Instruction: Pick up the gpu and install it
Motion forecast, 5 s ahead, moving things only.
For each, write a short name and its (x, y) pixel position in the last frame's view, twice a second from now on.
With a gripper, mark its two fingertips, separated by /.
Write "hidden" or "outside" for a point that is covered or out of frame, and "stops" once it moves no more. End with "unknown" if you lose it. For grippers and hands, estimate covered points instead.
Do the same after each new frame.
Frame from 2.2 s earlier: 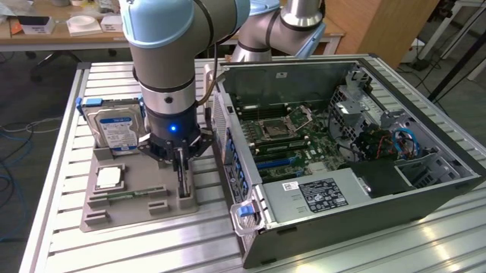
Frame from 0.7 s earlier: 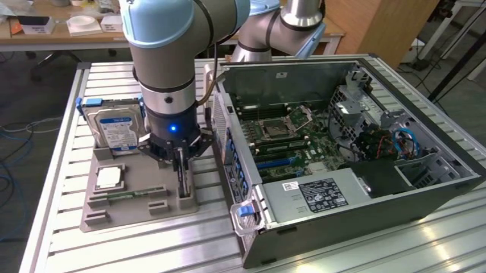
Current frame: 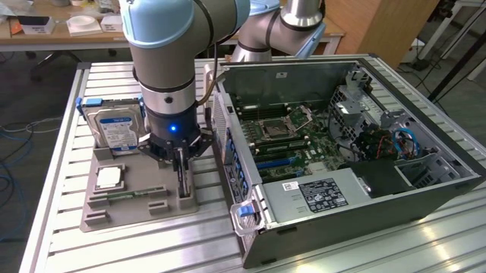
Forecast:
graphics card: (181, 171) (181, 170) (181, 167) (180, 162) (178, 154) (177, 146) (176, 136) (175, 127) (174, 117) (173, 107) (172, 97)
gripper: (185, 168)/(177, 169) (185, 168)/(177, 169) (185, 164)/(177, 165) (185, 159)/(176, 160) (184, 151)/(175, 152) (183, 143)/(174, 144) (182, 135)/(172, 136) (181, 126)/(171, 126) (180, 116)/(170, 116) (179, 105)/(168, 106) (178, 95)/(167, 95)

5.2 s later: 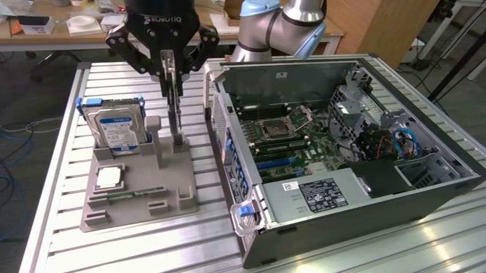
graphics card: (172, 93) (178, 93) (189, 91) (198, 91) (206, 90) (214, 89) (222, 89) (230, 88) (238, 87) (245, 87) (252, 86)
gripper: (178, 94)/(167, 95) (184, 94)/(173, 95) (195, 93)/(184, 94) (202, 92)/(191, 93) (209, 92)/(198, 92) (216, 91)/(206, 92) (224, 90)/(214, 91) (232, 90)/(222, 90) (239, 89)/(229, 90) (246, 88)/(236, 89) (252, 88)/(243, 88)

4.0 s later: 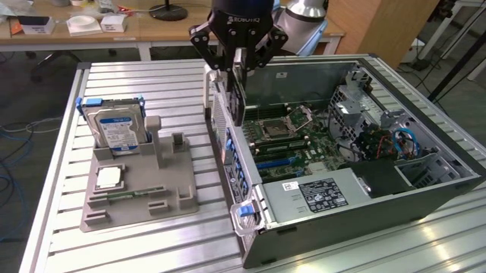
graphics card: (238, 87) (245, 87) (252, 86) (258, 85) (265, 85) (271, 84) (277, 83) (283, 83) (288, 82) (292, 82) (296, 81)
gripper: (239, 89)/(229, 90) (246, 88)/(236, 89) (252, 88)/(243, 88) (258, 87)/(249, 88) (265, 87)/(255, 87) (271, 86)/(262, 87) (277, 86)/(268, 86) (283, 85)/(274, 86) (288, 85)/(279, 85) (293, 84)/(284, 85) (298, 84)/(289, 84)

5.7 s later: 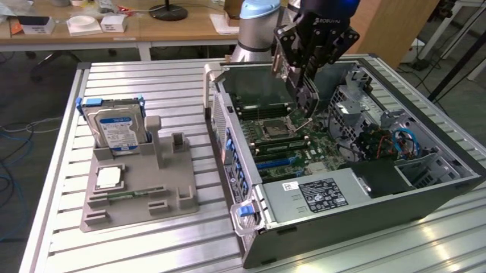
graphics card: (302, 80) (307, 80) (311, 79) stops
gripper: (305, 83)/(297, 84) (310, 83)/(302, 83) (316, 82)/(307, 83) (320, 82)/(312, 83) stops

